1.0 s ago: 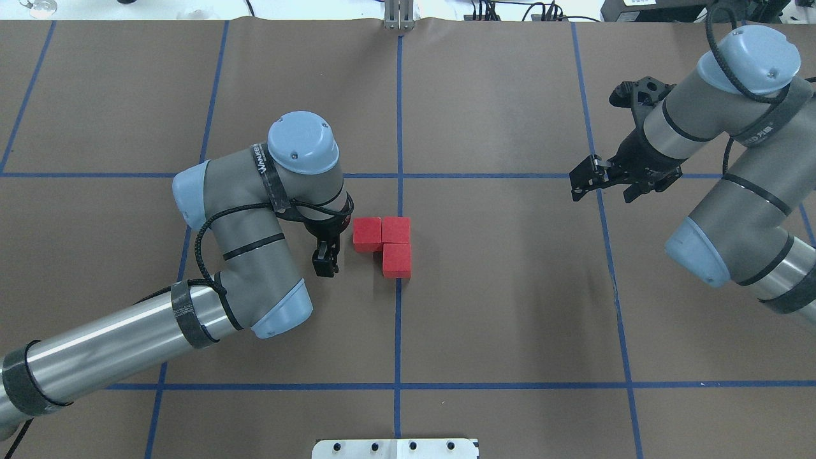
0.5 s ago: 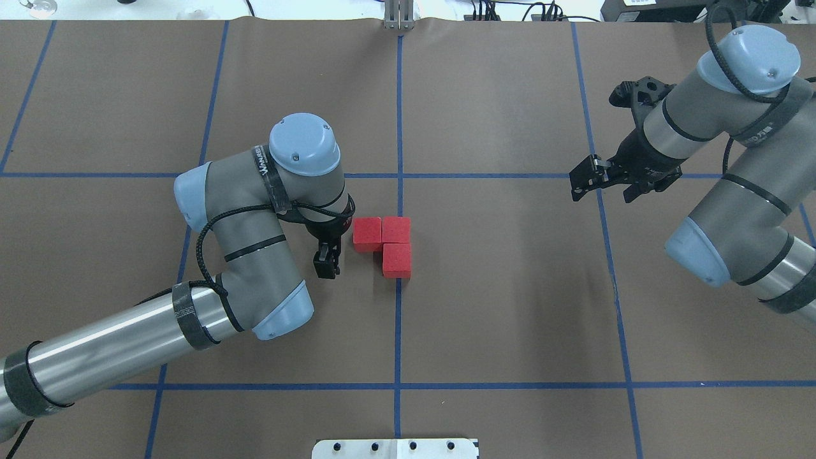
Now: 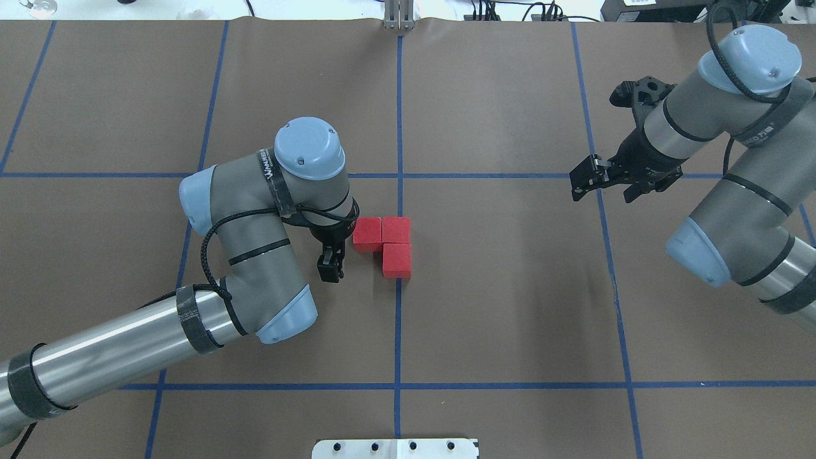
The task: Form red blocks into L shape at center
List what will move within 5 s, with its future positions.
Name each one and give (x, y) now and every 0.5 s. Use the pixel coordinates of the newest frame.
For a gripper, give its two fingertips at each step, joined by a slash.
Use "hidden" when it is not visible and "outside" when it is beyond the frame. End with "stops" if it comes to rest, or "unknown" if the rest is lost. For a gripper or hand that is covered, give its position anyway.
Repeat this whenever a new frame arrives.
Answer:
robot's left gripper: (339, 275)/(348, 233) (341, 279)/(350, 237) (342, 279)/(352, 237) (341, 279)/(351, 237) (327, 276)/(340, 232) (255, 264)/(279, 219) (123, 221)/(166, 180) outside/(42, 156) outside outside outside
robot's right gripper: (576, 197)/(624, 198) (576, 197)/(624, 197) (576, 197)/(624, 198) (576, 197)/(624, 198) (576, 197)/(624, 198) (588, 190)/(636, 191) (656, 159)/(706, 161) (746, 146)/(797, 145) (815, 118)/outside outside outside

